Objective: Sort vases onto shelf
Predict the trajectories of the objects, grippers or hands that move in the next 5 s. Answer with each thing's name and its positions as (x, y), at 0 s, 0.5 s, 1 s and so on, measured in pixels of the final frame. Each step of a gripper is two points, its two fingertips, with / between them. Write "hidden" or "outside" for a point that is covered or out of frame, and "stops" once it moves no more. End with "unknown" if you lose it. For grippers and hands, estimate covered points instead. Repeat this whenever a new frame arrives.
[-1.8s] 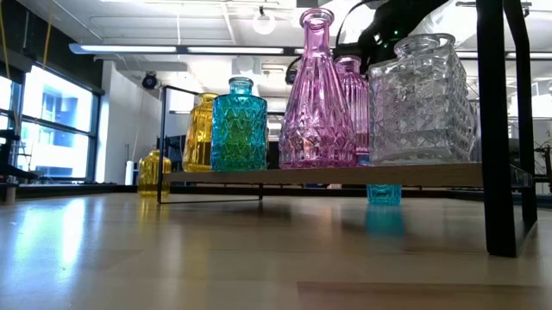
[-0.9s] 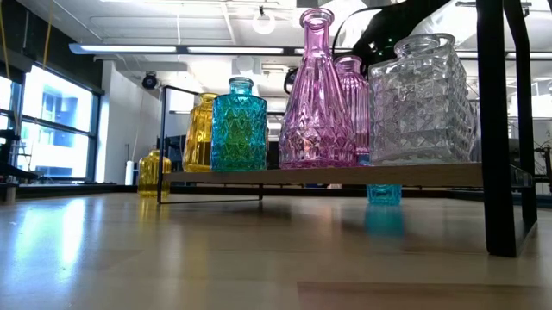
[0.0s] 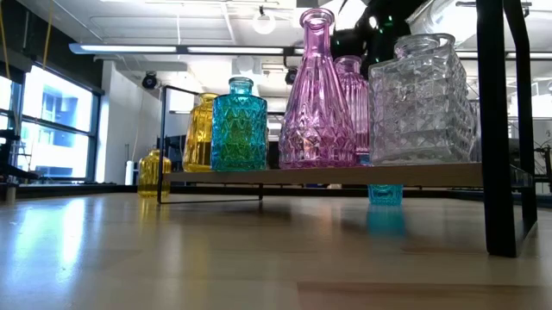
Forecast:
teal swirl-patterned vase: (385, 174) (385, 174) (386, 174) (388, 174) (389, 174) (381, 159) (372, 144) (360, 130) (341, 124) (326, 130) (320, 135)
robot's right gripper: (368, 133)/(374, 138) (386, 141)/(391, 146) (384, 145)/(389, 150) (368, 136)/(374, 142) (383, 158)/(389, 164) (383, 163)/(385, 165) (363, 145)/(363, 145) (353, 99)/(353, 99) (347, 110)/(347, 110) (334, 108)/(334, 108) (326, 109)/(326, 109)

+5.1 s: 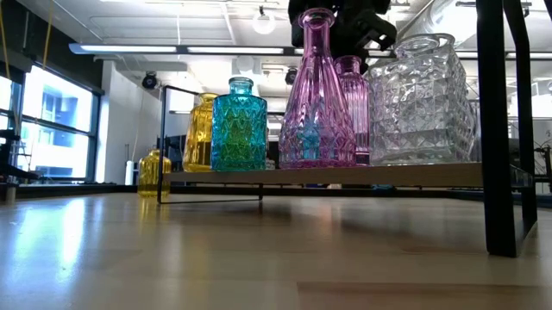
teal swirl-patterned vase: (319, 136) (317, 138) (317, 138) (317, 138) (317, 138) (317, 138) (315, 138) (305, 136) (295, 135) (287, 134) (287, 134)
robot's left gripper: outside outside outside outside outside (167, 4)/(167, 4) (171, 4)/(171, 4) (171, 4)/(171, 4) (171, 3)/(171, 3) (172, 3)/(172, 3) outside
robot's right gripper: (325, 108)/(323, 110) (323, 103)/(317, 108) (324, 103)/(317, 108) (308, 92)/(307, 96) (349, 133)/(349, 133) (364, 148)/(364, 148) (341, 147)/(341, 147) (321, 149)/(321, 149) (310, 139)/(310, 139) (304, 130)/(304, 130) (296, 94)/(296, 94)

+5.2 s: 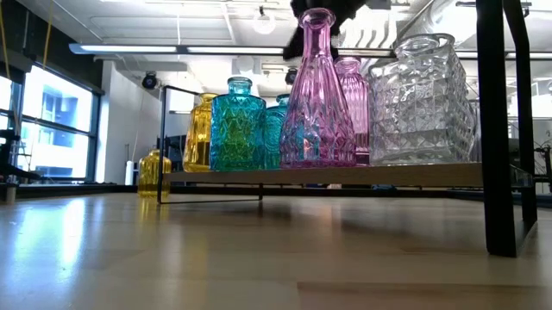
small pink vase: hidden hidden hidden hidden hidden hidden hidden hidden hidden (7, 53) (80, 49)
robot's left gripper: outside (140, 37)/(140, 37) outside outside outside outside outside outside outside outside outside
robot's right gripper: (284, 58)/(284, 58) (284, 31)/(284, 31) (308, 47)/(308, 47) (316, 51)/(316, 51) (317, 49)/(317, 49) (316, 43)/(316, 43) (316, 40)/(316, 40) (316, 41)/(316, 41) (316, 41)/(316, 41) (328, 46)/(328, 46) (357, 49)/(357, 49)

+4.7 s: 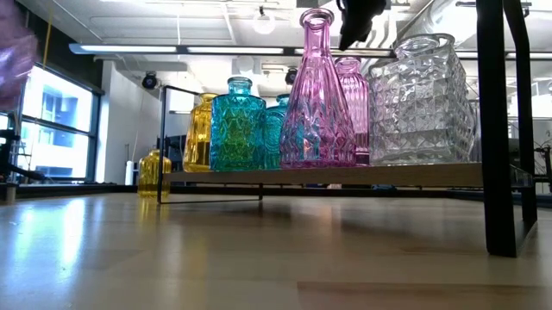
small pink vase: (7, 53) (144, 46) (280, 39) (304, 100) (308, 105) (310, 107) (310, 110) hidden hidden hidden hidden
robot's left gripper: outside outside (265, 22)/(266, 20) (287, 89)/(288, 88) (292, 92)/(293, 91) (295, 107)/(296, 105) (293, 110)/(294, 108) (294, 115)/(295, 113) stops
robot's right gripper: (341, 49)/(341, 49) (372, 51)/(372, 51) (377, 54)/(377, 54) (366, 78)/(366, 78) (337, 107)/(337, 107) (342, 114)/(342, 114) (336, 137)/(336, 137) (322, 139)/(322, 139) (321, 138)/(321, 138) (324, 140)/(324, 140) (321, 146)/(321, 146)

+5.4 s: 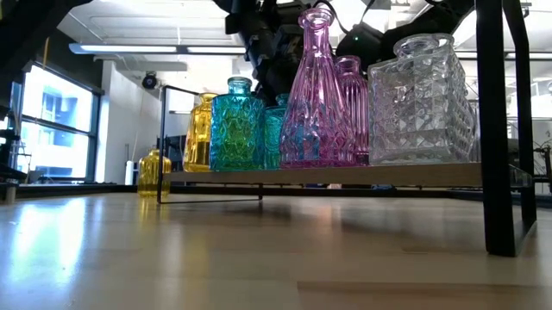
robot's left gripper: (294, 117)/(297, 112) (294, 115)/(298, 108) (294, 114)/(298, 107) (295, 113)/(300, 105) (304, 94)/(309, 83) (305, 96)/(310, 87) (289, 34)/(294, 27) outside outside outside outside
robot's right gripper: (321, 145)/(321, 145) (321, 145)/(321, 145) (320, 146)/(320, 146) (320, 146)/(320, 146) (319, 144)/(319, 144) (321, 148)/(321, 148) (317, 114)/(317, 114) (319, 81)/(319, 81) (301, 38)/(301, 38) (313, 76)/(313, 76) (298, 82)/(297, 82)

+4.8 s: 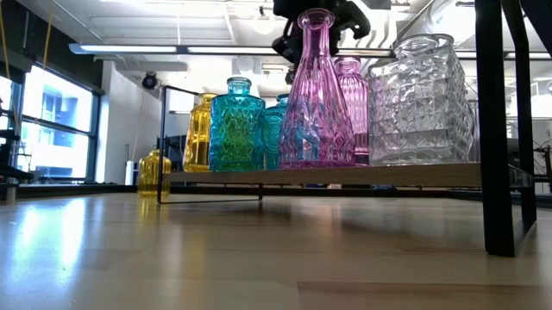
teal swirl-patterned vase: (287, 134) (287, 134) (287, 134) (287, 134) (288, 133) (256, 136) (173, 152) (90, 167) (149, 177) (287, 181) (327, 183)
teal diamond-patterned vase: (237, 127) (237, 127) (237, 127) (237, 127) (235, 127) (231, 127) hidden hidden (28, 180) stops
tall pink conical vase: (317, 99) (317, 99) (317, 99) (317, 99) (317, 99) (319, 97) (326, 93) (332, 89) stops
pink ribbed vase: (349, 112) (349, 112) (349, 112) (349, 112) (350, 112) (356, 111) (365, 109) (375, 108) stops
clear square vase: (420, 104) (420, 104) (420, 104) (420, 104) (420, 104) (423, 104) (429, 102) (435, 101) stops
robot's left gripper: outside outside outside outside outside outside outside outside outside outside (173, 40)/(176, 33)
robot's right gripper: (298, 84)/(298, 84) (297, 79)/(288, 82) (298, 105)/(287, 109) (294, 114)/(287, 117) (307, 120)/(306, 120) (322, 121)/(322, 121) (318, 126)/(318, 126) (319, 120)/(319, 120) (327, 113)/(327, 113) (328, 114)/(328, 114) (326, 105)/(326, 105)

